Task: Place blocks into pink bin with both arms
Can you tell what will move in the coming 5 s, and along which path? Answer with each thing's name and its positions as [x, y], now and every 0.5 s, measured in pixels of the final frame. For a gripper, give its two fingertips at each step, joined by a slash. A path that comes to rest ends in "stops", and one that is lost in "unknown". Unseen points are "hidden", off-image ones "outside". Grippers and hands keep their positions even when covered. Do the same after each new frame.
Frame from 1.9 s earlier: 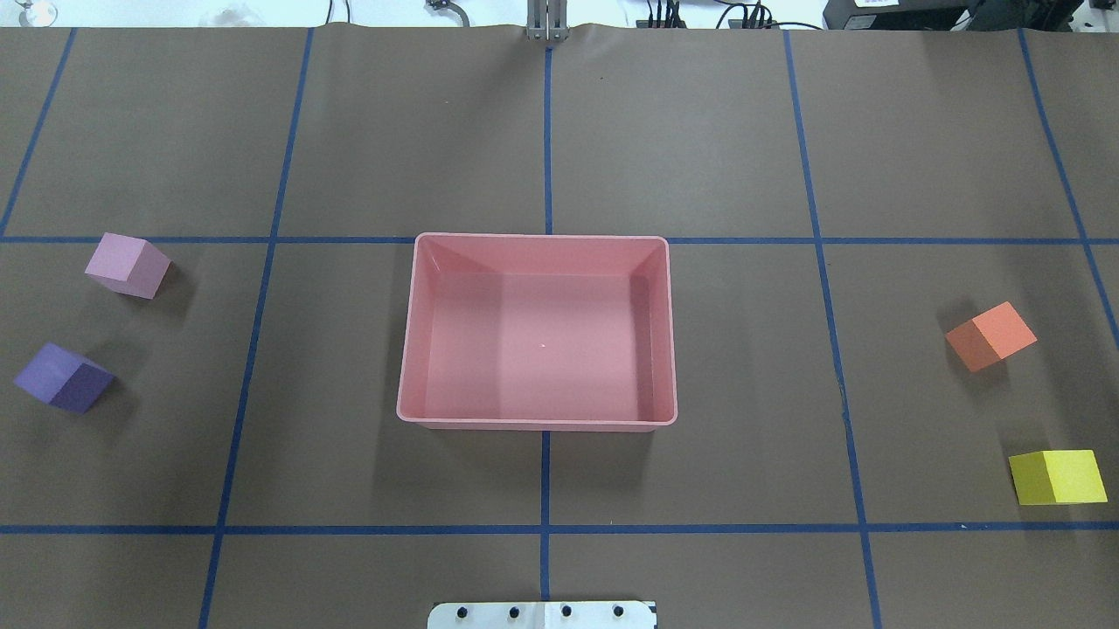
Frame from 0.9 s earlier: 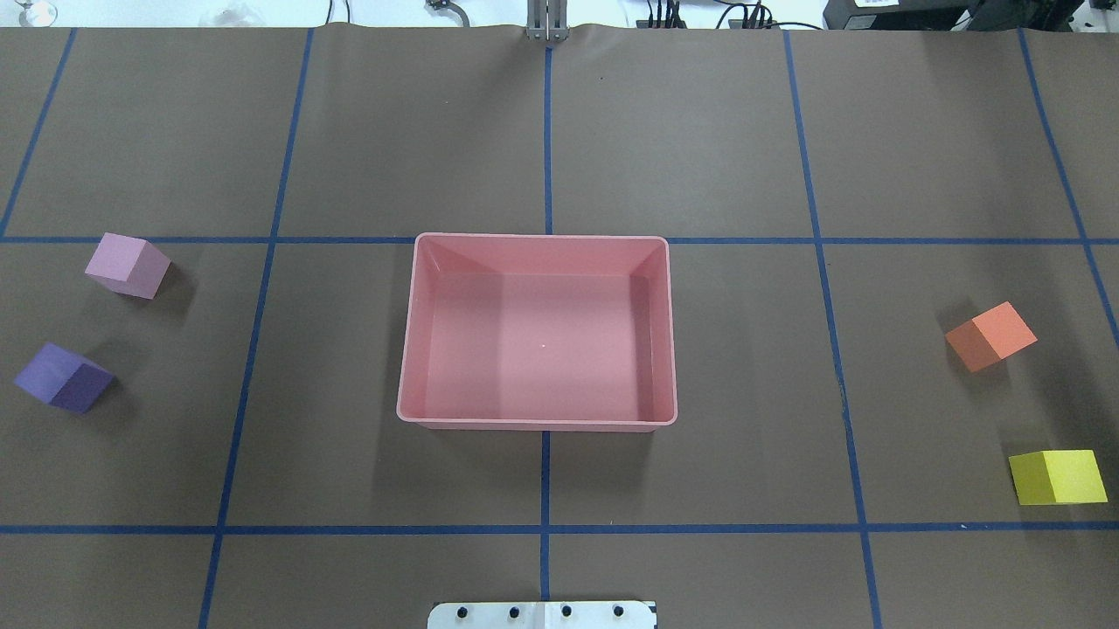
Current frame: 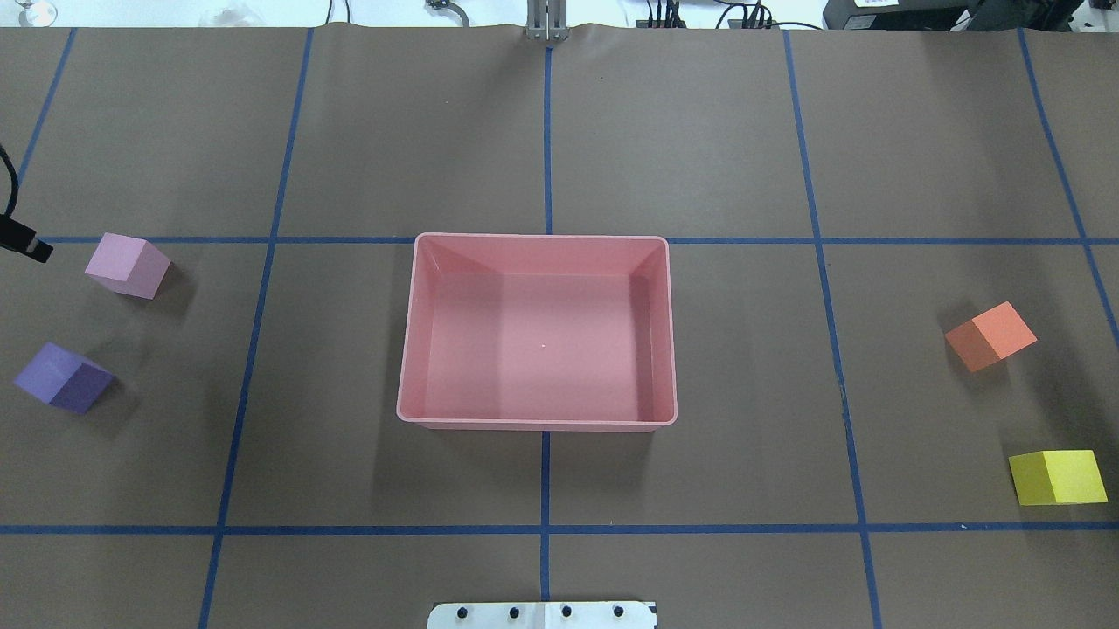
light pink block: [128, 266] [128, 266] [128, 266] [143, 266] [183, 241] [309, 271] [440, 304] [492, 379] [484, 367] stops
robot's left gripper: outside/[47, 255] [56, 236]/[110, 246] [97, 257]/[154, 266] [122, 272]/[169, 281] [170, 251]/[206, 258] [291, 222]/[333, 219] [440, 299]/[484, 293] [436, 318]/[501, 314] [194, 242]/[268, 265] outside/[49, 223] outside/[27, 220]
robot's right gripper: outside outside outside outside outside outside [1083, 232]/outside [1035, 243]/[1095, 228] [1010, 276]/[1066, 257] [987, 308]/[1043, 292] [976, 341]/[1030, 320]

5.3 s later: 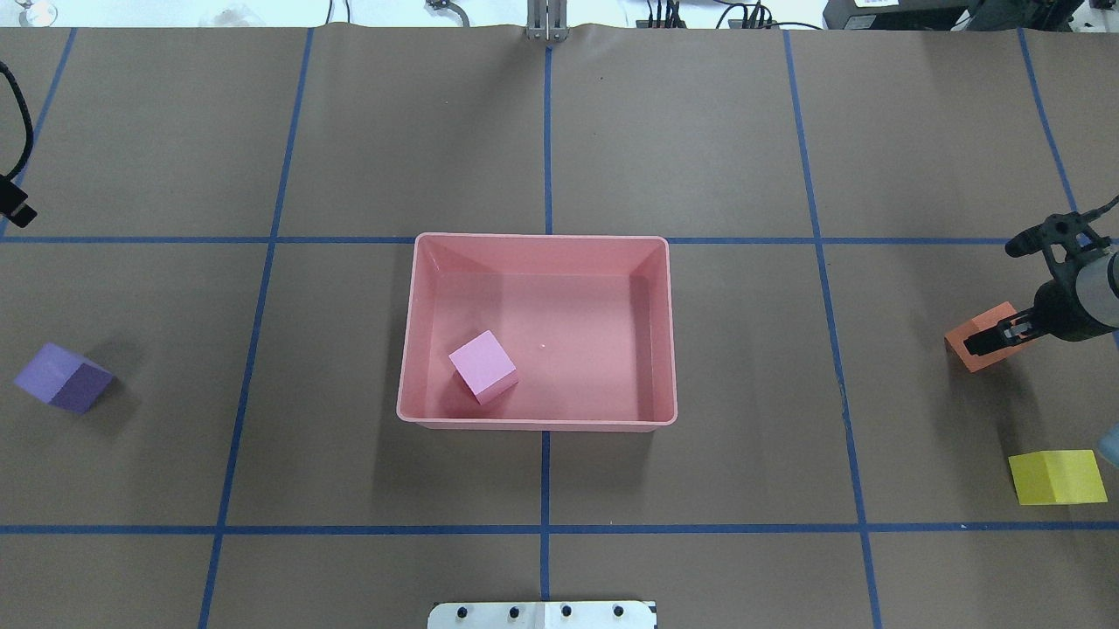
purple block: [65, 377] [65, 377] [65, 377] [65, 377] [65, 377] [65, 377] [65, 377] [65, 377] [65, 377] [77, 375] [135, 343]
orange block: [990, 337] [947, 307] [857, 268] [736, 271] [654, 307] [645, 320] [637, 333] stops
robot's left gripper: outside/[27, 221] outside/[26, 225] outside/[7, 257] outside/[0, 269] outside/[1, 271] outside outside/[19, 328] [12, 344]/[61, 377] [36, 360]/[84, 394] [62, 368]/[98, 392] [117, 348]/[150, 367]
robot's right gripper: [970, 346]/[1020, 326] [926, 312]/[963, 298] [848, 251]/[893, 245] [702, 262]/[751, 264] [625, 299]/[675, 301] [612, 292]/[688, 294] [683, 246]/[759, 242] [760, 236]/[833, 224] [793, 240]/[865, 224] [818, 242]/[890, 224] [904, 244]/[972, 221]

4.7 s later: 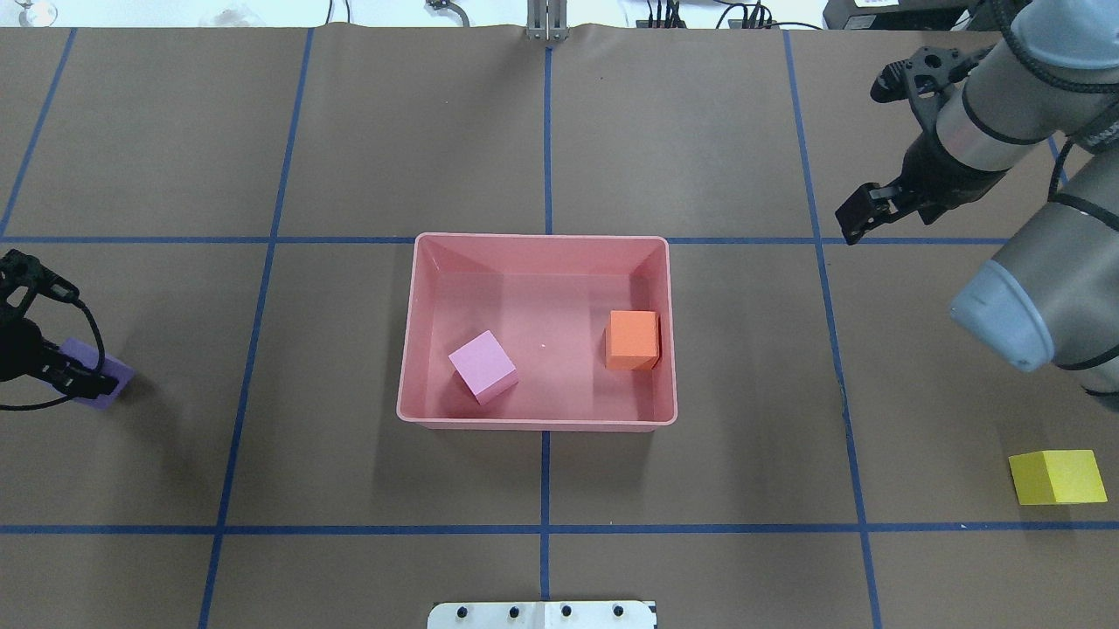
purple block: [86, 374] [191, 326] [360, 318] [485, 346] [562, 377] [577, 397] stops
yellow block: [1058, 477] [1058, 477] [1058, 477] [1058, 477] [1058, 477] [1058, 477] [1058, 477] [1056, 477] [1052, 477] [1047, 477] [1006, 452]
robot's left gripper: [81, 366]/[112, 387] [172, 314]/[211, 330] [356, 311]/[404, 320] [496, 328]/[547, 331] [483, 309]/[560, 307] [299, 259]/[369, 277] [144, 217]/[207, 249] [122, 217]/[184, 251] stops
robot's right gripper: [847, 238]/[917, 219] [944, 260]/[1010, 234] [1005, 315]/[1065, 289] [1021, 335]/[1081, 310] [1020, 346]/[1082, 326] [1027, 374]/[1090, 362] [1039, 423]/[1106, 419] [1041, 450]/[1109, 447] [1032, 464]/[1100, 463] [1015, 476]/[1079, 474] [977, 459]/[1021, 457]

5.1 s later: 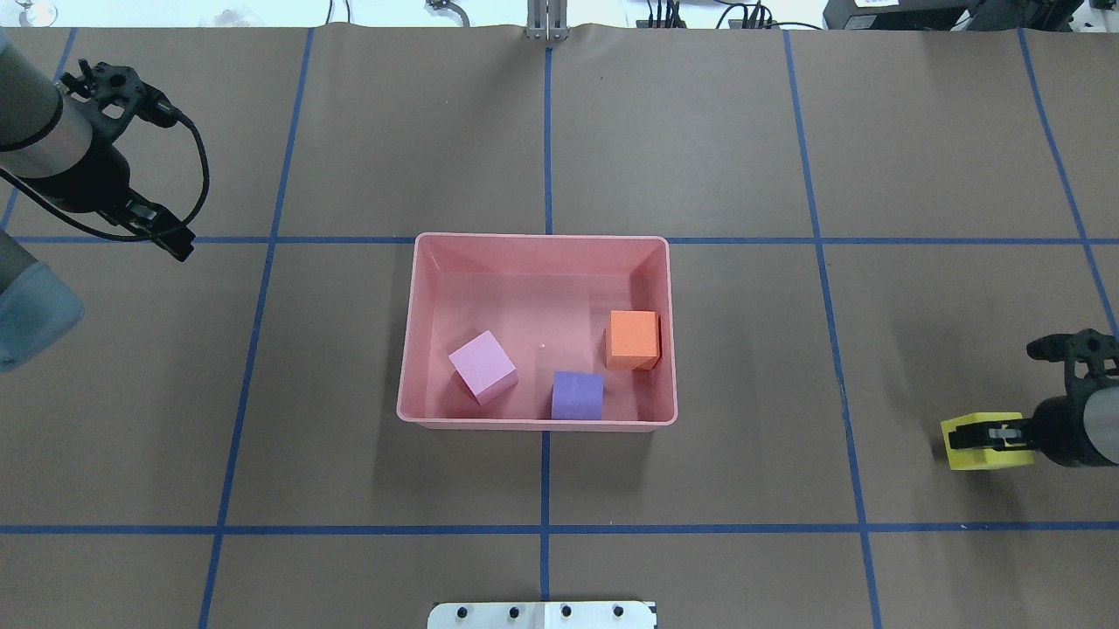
yellow block: [988, 440] [860, 333] [743, 267] [628, 266] [567, 287] [597, 291] stops
robot's left gripper: [125, 221]/[186, 254] [118, 222]/[180, 255] [44, 191]/[102, 228] outside outside outside outside outside outside outside outside
robot's right gripper: [953, 439]/[995, 439] [820, 318]/[866, 325] [711, 256]/[763, 265] [596, 254]/[649, 264] [537, 261]/[594, 272] [534, 248]/[610, 260] [660, 180]/[737, 184] [850, 132]/[923, 123] [1025, 145]/[1094, 129] outside outside

